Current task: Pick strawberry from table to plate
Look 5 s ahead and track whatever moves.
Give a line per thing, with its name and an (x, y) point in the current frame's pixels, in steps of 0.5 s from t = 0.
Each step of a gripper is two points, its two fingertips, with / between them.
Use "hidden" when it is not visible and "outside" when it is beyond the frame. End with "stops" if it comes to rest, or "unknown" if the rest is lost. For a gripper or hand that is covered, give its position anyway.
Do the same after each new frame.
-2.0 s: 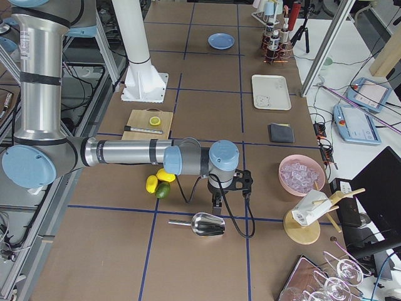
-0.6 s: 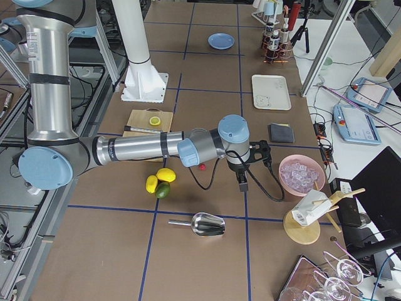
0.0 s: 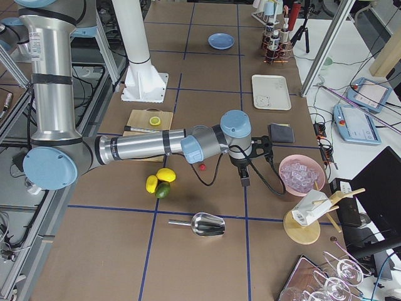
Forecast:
blue plate: (221, 41) (221, 41) (221, 42) (221, 42) (222, 44) (226, 47) (226, 64) (215, 83) (211, 88) stops
robot's left gripper: (233, 3)/(227, 7) (227, 22)/(225, 25) (222, 36)/(221, 38) (221, 39)/(220, 41) (221, 40)/(221, 40) (224, 41)/(224, 41) (224, 62)/(224, 62) (212, 80)/(212, 80) (211, 81)/(211, 81) (214, 72)/(213, 76) (234, 32)/(230, 38)
robot's right gripper: (242, 162)/(246, 183) (242, 162)/(246, 182) (242, 162)/(245, 182) (242, 162)/(245, 183) (241, 162)/(245, 182) (241, 163)/(244, 183) (240, 164)/(243, 184) (240, 164)/(243, 185) (240, 164)/(243, 185) (241, 162)/(244, 182) (241, 147)/(247, 166)

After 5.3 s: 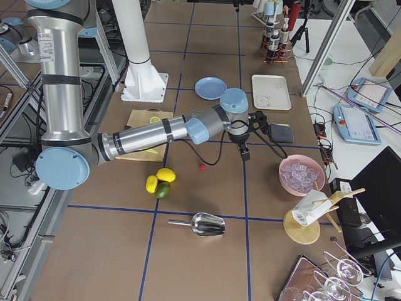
robot's left gripper: (239, 12)/(234, 18) outside/(226, 2) stops
robot's right gripper: (238, 141)/(245, 159) (234, 137)/(240, 154) (222, 145)/(227, 161) (212, 152)/(216, 167) (204, 159)/(208, 172) (201, 163)/(203, 171) (210, 148)/(212, 153) (220, 107)/(221, 111) (217, 84)/(217, 88) (213, 84)/(213, 87) (212, 88)/(212, 91)

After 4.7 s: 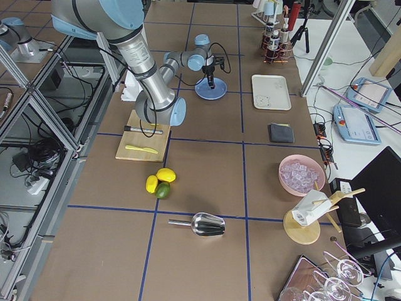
robot's right gripper: (212, 86)/(212, 89) (212, 88)/(212, 91) (212, 82)/(212, 90) (225, 84)/(227, 94) (245, 117)/(252, 129) (242, 165)/(251, 183) (219, 194)/(224, 215) (215, 192)/(218, 214) (214, 194)/(217, 216) stops

